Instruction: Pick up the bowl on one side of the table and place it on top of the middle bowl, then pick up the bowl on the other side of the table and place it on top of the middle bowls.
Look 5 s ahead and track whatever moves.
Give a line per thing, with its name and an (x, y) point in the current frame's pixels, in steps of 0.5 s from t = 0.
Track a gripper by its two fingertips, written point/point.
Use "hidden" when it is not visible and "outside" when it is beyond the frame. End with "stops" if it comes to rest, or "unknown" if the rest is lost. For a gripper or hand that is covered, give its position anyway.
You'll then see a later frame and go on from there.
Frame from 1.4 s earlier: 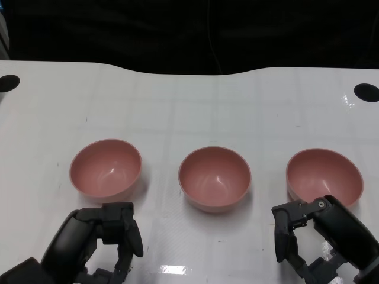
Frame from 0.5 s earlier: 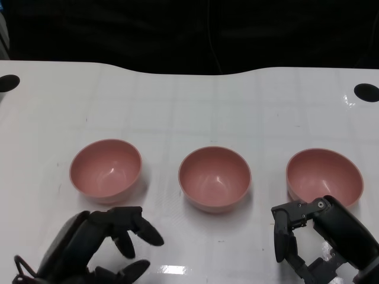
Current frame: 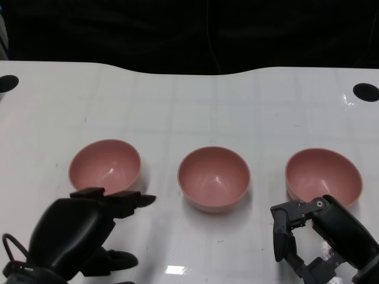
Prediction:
pink bowl: (106, 171) (106, 171) (106, 171) (104, 171) (104, 167) (110, 157) (134, 136) (153, 129) (183, 128) (207, 148) (210, 168)
left gripper: (138, 261)/(156, 198) (135, 241)/(146, 193) (132, 221)/(136, 188) (128, 212)/(126, 188) (127, 210)/(123, 188) (132, 195)/(127, 176) (155, 175)/(146, 157) (171, 170)/(162, 152) (194, 169)/(189, 151) (210, 187)/(208, 166) (211, 203)/(218, 176)

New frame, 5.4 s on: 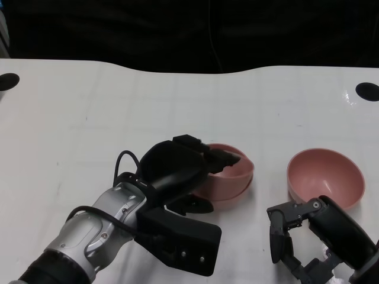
pink bowl: (217, 174) (216, 174) (216, 174) (212, 169) stops
left gripper: (213, 208)/(240, 158) (210, 216)/(235, 155) (201, 230)/(225, 161) (195, 239)/(219, 178) (201, 227)/(223, 157) (190, 225)/(206, 150) (169, 220)/(180, 171) (133, 236)/(162, 251) (128, 240)/(151, 256) (122, 243)/(141, 262) (124, 244)/(142, 263)
right gripper: (281, 249)/(275, 263) (281, 249)/(274, 263) (281, 249)/(274, 263) (280, 249)/(274, 263) (280, 249)/(274, 263) (280, 246)/(274, 260) (282, 237)/(273, 250) (281, 225)/(259, 215) (288, 226)/(272, 191) (295, 226)/(284, 167) (305, 228)/(297, 176)

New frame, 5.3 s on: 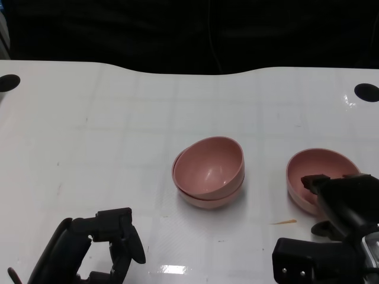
pink bowl: (324, 182) (329, 175) (310, 152) (280, 131) (243, 126) (226, 140) (214, 156) (208, 163) (207, 169) (207, 167) (207, 166)
left gripper: (126, 244)/(144, 263) (127, 244)/(146, 262) (129, 244)/(148, 262) (129, 244)/(148, 262) (130, 245)/(147, 262) (132, 245)/(148, 261) stops
right gripper: (311, 230)/(304, 186) (312, 216)/(309, 190) (293, 192)/(293, 173) (266, 175)/(269, 158) (238, 171)/(239, 156) (230, 183)/(228, 167) (228, 191)/(215, 172) (223, 193)/(194, 169) (223, 203)/(190, 161) (230, 215)/(196, 168) (236, 224)/(202, 171)

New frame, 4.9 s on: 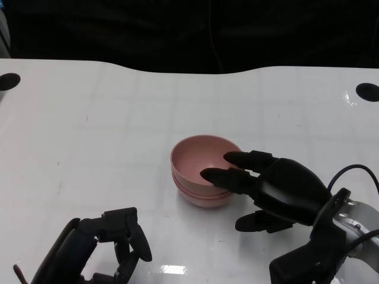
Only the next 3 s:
right gripper: (235, 225)/(200, 173) (239, 217)/(211, 166) (243, 209)/(222, 160) (261, 214)/(245, 190) (279, 221)/(263, 223) (284, 231)/(273, 242) (288, 239)/(281, 252)

